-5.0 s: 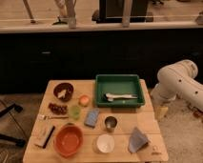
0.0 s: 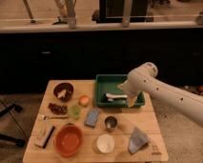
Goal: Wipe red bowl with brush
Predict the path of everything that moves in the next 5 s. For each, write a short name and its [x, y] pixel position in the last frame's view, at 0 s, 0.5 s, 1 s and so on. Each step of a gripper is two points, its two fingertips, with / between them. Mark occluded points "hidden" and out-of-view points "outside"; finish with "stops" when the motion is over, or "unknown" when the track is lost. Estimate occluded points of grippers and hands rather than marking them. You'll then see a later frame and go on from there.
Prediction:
robot's right gripper: [128, 106]/[117, 87] [128, 105]/[117, 87] [127, 105]/[117, 87] [127, 106]/[117, 89] [127, 107]/[117, 90] [125, 104]/[116, 86] [121, 102]/[114, 84] [118, 100]/[113, 83] [120, 99]/[114, 83] [122, 99]/[116, 84] [122, 101]/[116, 86]

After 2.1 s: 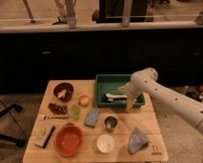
robot's right gripper: [127, 107]/[118, 90] [124, 103]/[116, 86] [120, 101]/[113, 83] [118, 100]/[113, 82] [120, 99]/[114, 83] [122, 99]/[116, 84] [122, 102]/[116, 86] [122, 103]/[116, 88] [123, 105]/[116, 90] [124, 106]/[117, 91] [125, 107]/[118, 93]

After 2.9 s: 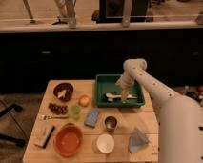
robot's right gripper: [122, 101]/[116, 86] [122, 103]/[116, 88] [123, 105]/[116, 90] [124, 106]/[117, 91] [125, 107]/[118, 92] [124, 107]/[120, 96] [123, 102]/[122, 100] [124, 101]/[123, 99] [124, 99]/[124, 97] [125, 97]/[124, 95] [125, 96]/[124, 94]

